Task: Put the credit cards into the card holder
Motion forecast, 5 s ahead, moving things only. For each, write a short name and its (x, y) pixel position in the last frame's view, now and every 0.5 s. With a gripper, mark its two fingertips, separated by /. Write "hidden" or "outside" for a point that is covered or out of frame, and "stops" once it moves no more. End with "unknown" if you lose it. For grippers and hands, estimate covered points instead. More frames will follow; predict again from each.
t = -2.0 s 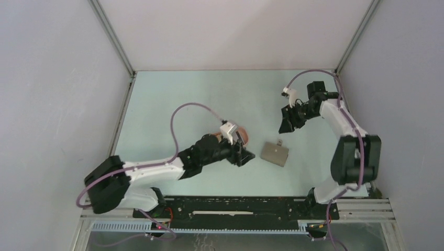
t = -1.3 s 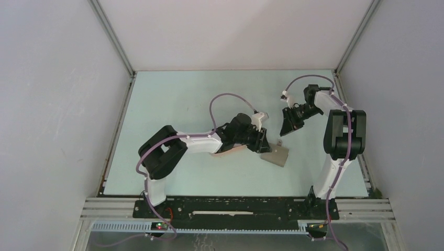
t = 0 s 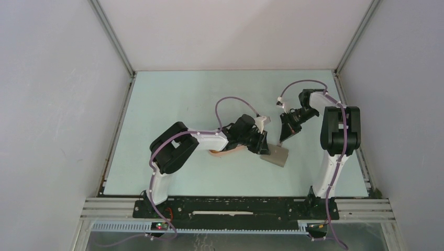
robot's left gripper: (268, 152)/(270, 153) (268, 152)/(270, 153) (268, 152)/(269, 153) (271, 151)/(271, 151) (272, 149)/(272, 149) (270, 149)/(271, 150) (269, 151)/(270, 151) (266, 153)/(267, 154) (265, 155)/(267, 155) (262, 157)/(265, 158) (264, 160)/(266, 161)
robot's right gripper: (280, 141)/(280, 141) (281, 141)/(281, 141) (282, 142)/(282, 142) (279, 147)/(279, 147) (277, 148)/(277, 148) (276, 149)/(276, 149) (275, 151)/(275, 151) stops

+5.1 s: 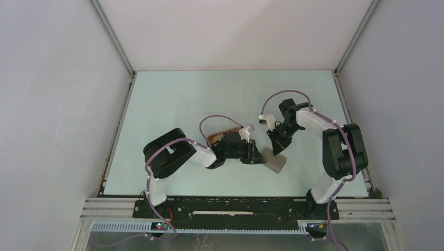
robot's left gripper: (264, 161)/(266, 161) (264, 162)/(266, 162) (264, 162)/(266, 162) (264, 162)/(266, 162) (264, 162)/(266, 162) (264, 162)/(266, 162) (259, 154)/(264, 156) (231, 139)/(240, 145) (197, 142)/(214, 146) (198, 146)/(214, 148) (200, 148)/(214, 149)
robot's right gripper: (274, 154)/(274, 154) (273, 155)/(273, 155) (273, 156)/(273, 156) (273, 157)/(273, 157) (273, 157)/(273, 157) (273, 158)/(273, 158) (272, 151)/(277, 145) (279, 139)/(289, 124) (271, 147)/(276, 132) (274, 146)/(281, 131) (275, 145)/(282, 131)

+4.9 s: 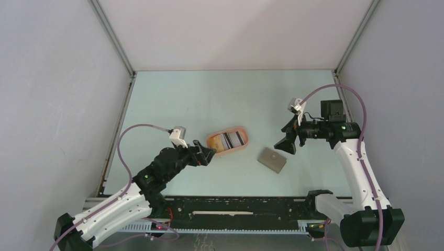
pink oval tray with credit cards: (228, 141) (228, 141) (228, 141) (228, 141) (227, 141) (226, 141) (226, 141) (240, 134) (260, 126) (279, 126) (279, 126)
robot's left gripper: (200, 148)/(215, 149) (199, 149)/(214, 150) (196, 149)/(211, 149) (206, 139)/(211, 138) (208, 139)/(213, 139) (204, 130)/(214, 131) (204, 144)/(209, 144) (217, 134)/(217, 134) (246, 119)/(246, 119) (259, 116)/(265, 117) (218, 113)/(230, 115)
robot's right gripper: (275, 145)/(282, 131) (276, 144)/(283, 131) (278, 143)/(286, 130) (277, 143)/(286, 130) (275, 145)/(283, 131) (275, 145)/(282, 131) (275, 145)/(282, 131) (275, 145)/(283, 131) (276, 145)/(284, 131) (274, 156)/(280, 139) (268, 170)/(270, 152)

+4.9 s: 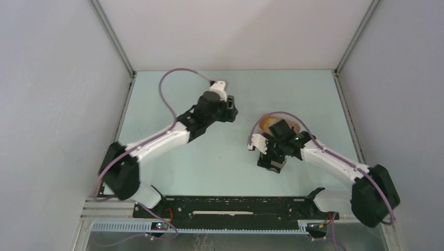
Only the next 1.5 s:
taupe card holder: (273, 160) (281, 153) (283, 152) (285, 150)
robot's left gripper: (227, 110)/(237, 112) (204, 128)/(217, 130) (194, 131)/(210, 135) (189, 132)/(205, 137)
robot's right gripper: (268, 169)/(270, 151) (276, 159)/(280, 148) (280, 148)/(290, 133) (298, 110)/(319, 103)

